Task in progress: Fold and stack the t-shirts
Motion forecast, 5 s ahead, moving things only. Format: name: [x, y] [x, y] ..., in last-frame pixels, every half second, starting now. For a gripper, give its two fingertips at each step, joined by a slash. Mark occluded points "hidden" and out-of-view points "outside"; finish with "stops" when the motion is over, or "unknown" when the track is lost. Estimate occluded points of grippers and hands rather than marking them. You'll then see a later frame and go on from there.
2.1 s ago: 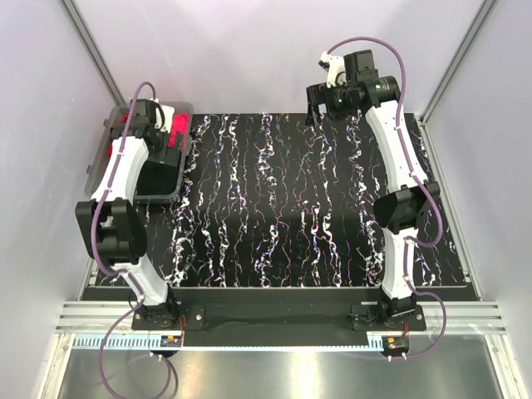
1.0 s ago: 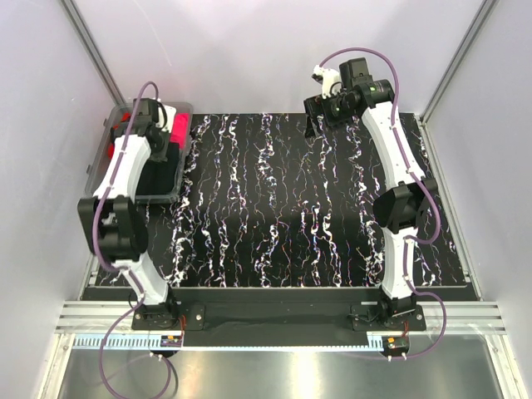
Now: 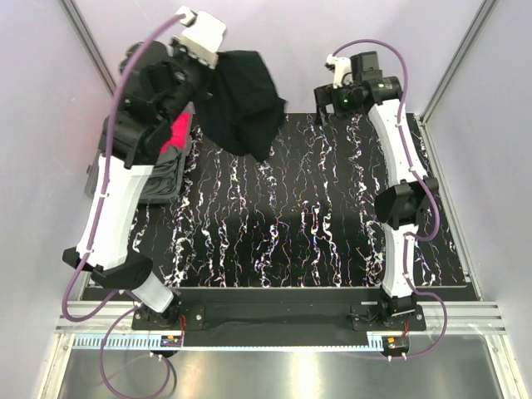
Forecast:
black t-shirt: [238, 103] [253, 149] [269, 194] [269, 195] [269, 195] [269, 195] [269, 195] [269, 194] [268, 192] [268, 181] [275, 167]
left gripper: [208, 93]/[205, 93] [215, 127]/[207, 125] [222, 160]/[209, 157] [229, 182]/[217, 178] [237, 207]/[225, 201] [247, 212]/[235, 207] [251, 220]/[239, 214] [247, 222]/[237, 216] [238, 216]/[234, 214] [233, 184]/[230, 183] [219, 134]/[215, 132]
right gripper: [316, 125]/[325, 124] [307, 162]/[319, 166] [299, 200]/[313, 208] [300, 175]/[314, 183] [302, 146]/[315, 154] [305, 156]/[320, 166] [308, 183]/[323, 193] [309, 196]/[322, 203] [315, 192]/[321, 196] [330, 153]/[338, 155] [373, 111]/[380, 115]

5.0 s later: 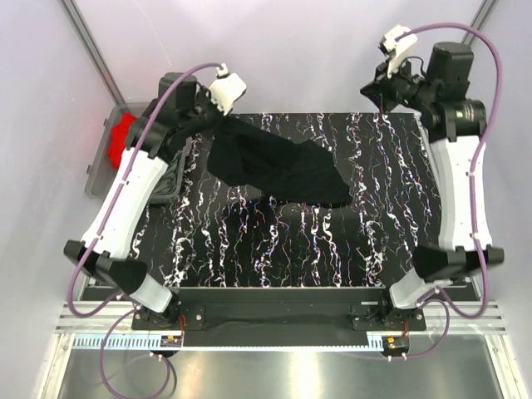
black t-shirt: [275, 165] [279, 184] [279, 185] [279, 185] [287, 176] [308, 201] [317, 223] [313, 234] [313, 234] [312, 216] [309, 173]
left gripper: [219, 130]/[215, 128] [219, 190]/[215, 188] [221, 190]/[218, 189] [223, 190]/[219, 189] [226, 174]/[223, 173] [226, 172]/[223, 170] [229, 170]/[226, 168] [234, 170]/[230, 168] [236, 171]/[232, 169] [231, 159]/[227, 157] [217, 128]/[214, 126]
right gripper: [376, 108]/[382, 112] [331, 153]/[343, 154] [314, 150]/[327, 150] [309, 159]/[319, 158] [318, 143]/[322, 143] [340, 177]/[349, 183] [349, 197]/[361, 206] [348, 204]/[360, 209] [357, 217]/[367, 220] [371, 203]/[376, 205] [386, 155]/[390, 158]

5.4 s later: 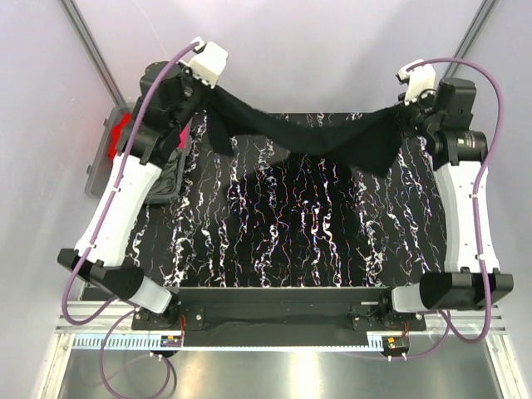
black t-shirt: [306, 136] [309, 156] [326, 185] [320, 188] stops
left gripper: [205, 101]/[202, 100] [204, 116]/[201, 114] [219, 165]/[216, 163] [231, 154]/[227, 152] [241, 167]/[232, 163] [252, 186]/[239, 179] [249, 185]/[236, 178] [245, 183]/[233, 176] stops
right gripper: [400, 114]/[402, 116] [409, 106]/[412, 109] [394, 143]/[397, 146] [374, 142]/[377, 144] [364, 141]/[367, 143] [363, 142]/[366, 144] [362, 145]/[365, 147] [361, 149]/[364, 151] stops

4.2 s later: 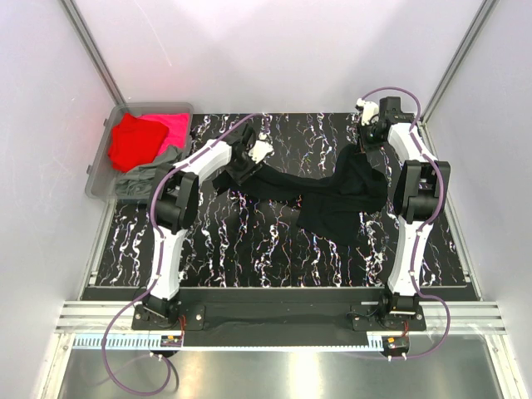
black t-shirt: [318, 191] [318, 191] [318, 191] [317, 191] [317, 191] [317, 191] [317, 191] [317, 191] [317, 191] [317, 191] [326, 175]
left gripper: [244, 183]/[232, 175] [244, 182]/[234, 176] [243, 181]/[236, 177] [238, 176]/[235, 174] [234, 169]/[230, 168] [234, 175]/[231, 174] [235, 179]/[232, 177] [237, 181]/[233, 179] [238, 183]/[234, 181] [235, 178]/[232, 176] [219, 150]/[215, 148]
right gripper: [360, 151]/[364, 153] [359, 152]/[364, 154] [359, 153]/[364, 155] [359, 154]/[366, 156] [367, 153]/[376, 155] [383, 165]/[393, 163] [388, 185]/[400, 183] [384, 191]/[396, 189] [380, 197]/[392, 194] [389, 179]/[397, 178] [427, 122]/[432, 124]

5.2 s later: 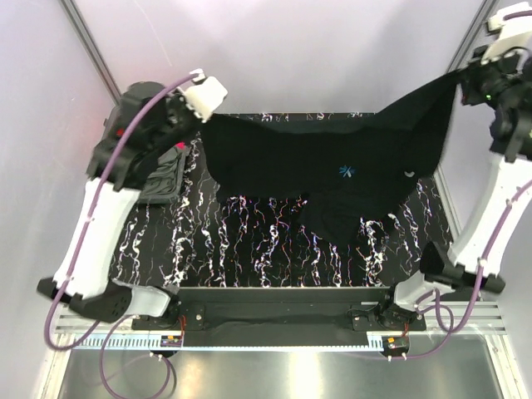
black t-shirt: [334, 160] [332, 175] [329, 191] [323, 204] [307, 209] [307, 187] [309, 160] [317, 119] [326, 137] [333, 175] [314, 201]
left gripper: [204, 124]/[200, 122] [172, 112]/[169, 110] [141, 100]/[138, 98] [179, 118]/[175, 116] [209, 139]/[206, 137] [217, 129]/[214, 127] [217, 118]/[214, 116] [199, 105]/[196, 104] [189, 105]/[186, 103] [183, 109]/[179, 107] [197, 130]/[194, 128]
right gripper: [460, 75]/[462, 78] outside outside [485, 75]/[488, 79] [412, 111]/[414, 113] [397, 86]/[399, 88] [395, 65]/[398, 68] [459, 32]/[461, 35] [482, 22]/[484, 25] [484, 20]/[487, 24] [437, 68]/[439, 70]

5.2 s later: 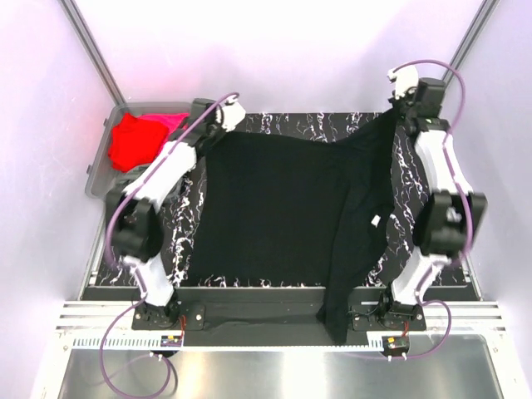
black t-shirt: [295, 208] [309, 169] [296, 165] [314, 135] [333, 150] [322, 180] [310, 190] [303, 191] [301, 185] stops
left gripper: [212, 146]/[209, 145] [222, 129]/[219, 127] [213, 116]/[209, 114] [164, 85]/[161, 83] [116, 73]/[112, 71] [149, 79]/[145, 77] [198, 117]/[194, 115] [218, 130]/[215, 128] [220, 124]/[217, 123] [224, 123]/[221, 121] [225, 116]/[222, 115]
right gripper: [394, 109]/[396, 111] [398, 65]/[401, 68] [397, 79]/[400, 81] [439, 39]/[441, 42] outside [507, 26]/[510, 30] [422, 76]/[425, 78] [383, 98]/[385, 101] [374, 100]/[377, 103] [377, 115]/[380, 117] [380, 112]/[382, 115]

